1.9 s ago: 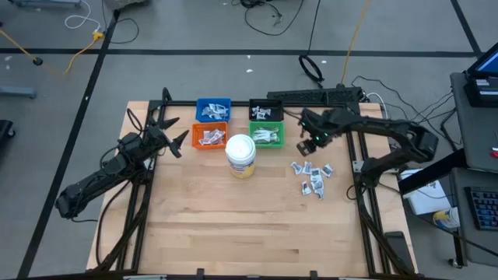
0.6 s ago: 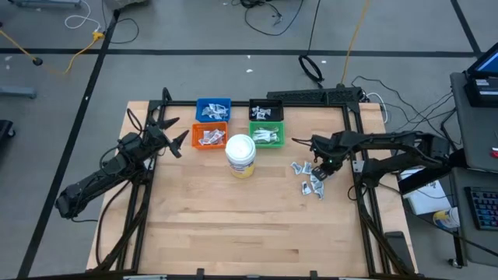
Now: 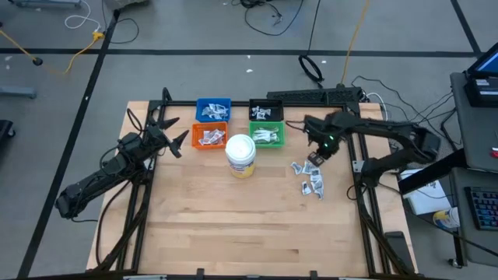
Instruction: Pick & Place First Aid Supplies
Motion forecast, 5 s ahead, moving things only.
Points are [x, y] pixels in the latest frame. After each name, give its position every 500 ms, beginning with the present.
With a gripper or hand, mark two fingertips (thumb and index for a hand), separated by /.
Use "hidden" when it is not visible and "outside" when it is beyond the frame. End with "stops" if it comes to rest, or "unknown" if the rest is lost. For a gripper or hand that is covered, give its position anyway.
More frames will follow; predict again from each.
robot's right gripper: [324, 156]/[324, 155] [293, 126]/[294, 125] [271, 108]/[272, 107] [265, 108]/[268, 105] [271, 108]/[279, 105] [277, 118]/[287, 117] [284, 151]/[294, 150] [286, 167]/[296, 166] [292, 166]/[292, 166] [298, 155]/[298, 155] [287, 132]/[287, 132]

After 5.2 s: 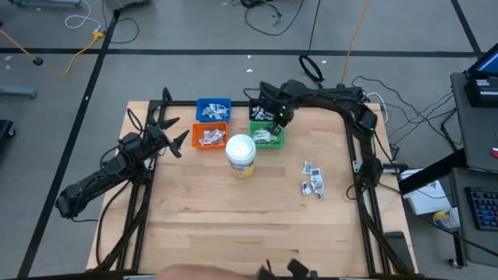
robot's right gripper: [282, 123]/[282, 123] [272, 113]/[272, 113] [270, 114]/[273, 110] [272, 115]/[280, 111] [272, 108]/[281, 105] [280, 134]/[290, 132] [289, 166]/[299, 164] [297, 186]/[306, 183] [300, 188]/[301, 188] [303, 182]/[303, 182] [297, 160]/[297, 160]

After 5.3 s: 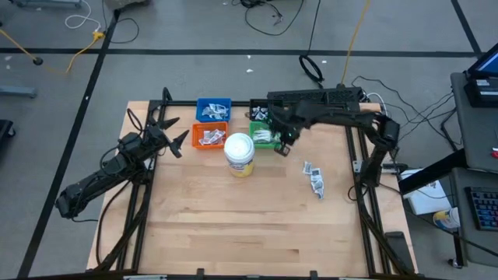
small white sachet: [307, 168] [307, 168] [307, 168] [307, 168] [307, 168] [307, 168] [307, 168] [307, 168] [306, 165] [303, 153] hidden
human hand: outside [276, 274]/[293, 271] [276, 265]/[294, 261] [284, 269]/[302, 267] [289, 273]/[307, 271] outside outside outside outside outside [279, 275]/[296, 271]
robot's right gripper: [287, 139]/[287, 139] [271, 112]/[271, 112] [271, 111]/[271, 109] [269, 112]/[274, 107] [276, 108]/[283, 105] [286, 130]/[294, 129] [297, 153]/[306, 153] [301, 164]/[308, 163] [303, 161]/[303, 161] [302, 149]/[302, 149] [283, 124]/[283, 124]

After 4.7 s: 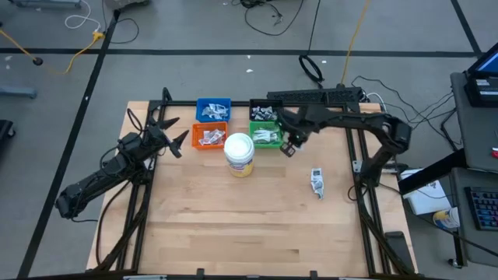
small white sachet: [300, 145] hidden hidden hidden [273, 114] stops
human hand: outside [279, 275]/[296, 271] [271, 258]/[288, 253] [280, 264]/[299, 260] [290, 269]/[309, 268] outside outside outside outside outside outside
robot's right gripper: [295, 140]/[295, 140] [275, 114]/[275, 114] [269, 107]/[269, 107] [268, 109]/[269, 104] [271, 105]/[277, 99] [279, 108]/[289, 106] [294, 142]/[304, 141] [308, 168]/[318, 168] [310, 171]/[319, 171] [309, 170]/[309, 170] [312, 163]/[313, 163]

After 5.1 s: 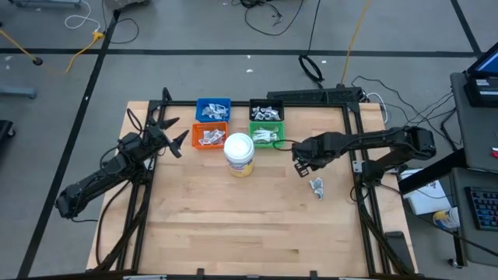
human hand: outside outside outside [276, 264]/[290, 254] [276, 264]/[290, 249] [286, 271]/[303, 262] outside outside outside outside outside
robot's right gripper: [313, 161]/[314, 161] [306, 148]/[306, 147] [280, 116]/[280, 116] [270, 105]/[270, 104] [268, 106]/[269, 101] [273, 102]/[279, 95] [281, 108]/[290, 106] [292, 139]/[302, 137] [310, 171]/[320, 170] [311, 183]/[319, 181] [314, 182]/[315, 181]

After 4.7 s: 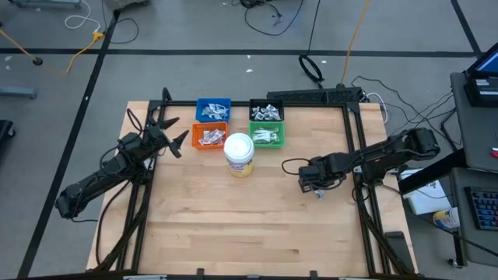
human hand: outside outside outside outside [273, 264]/[289, 257] [271, 262]/[289, 257] [279, 267]/[296, 263] [285, 273]/[303, 271] outside outside outside
robot's right gripper: [313, 183]/[317, 181] [314, 178]/[315, 178] [315, 161]/[316, 160] [289, 130]/[290, 129] [270, 104]/[270, 103] [266, 107]/[267, 104] [269, 111]/[274, 105] [273, 113]/[279, 110] [288, 139]/[296, 137] [309, 172]/[317, 170] [312, 190]/[320, 187]

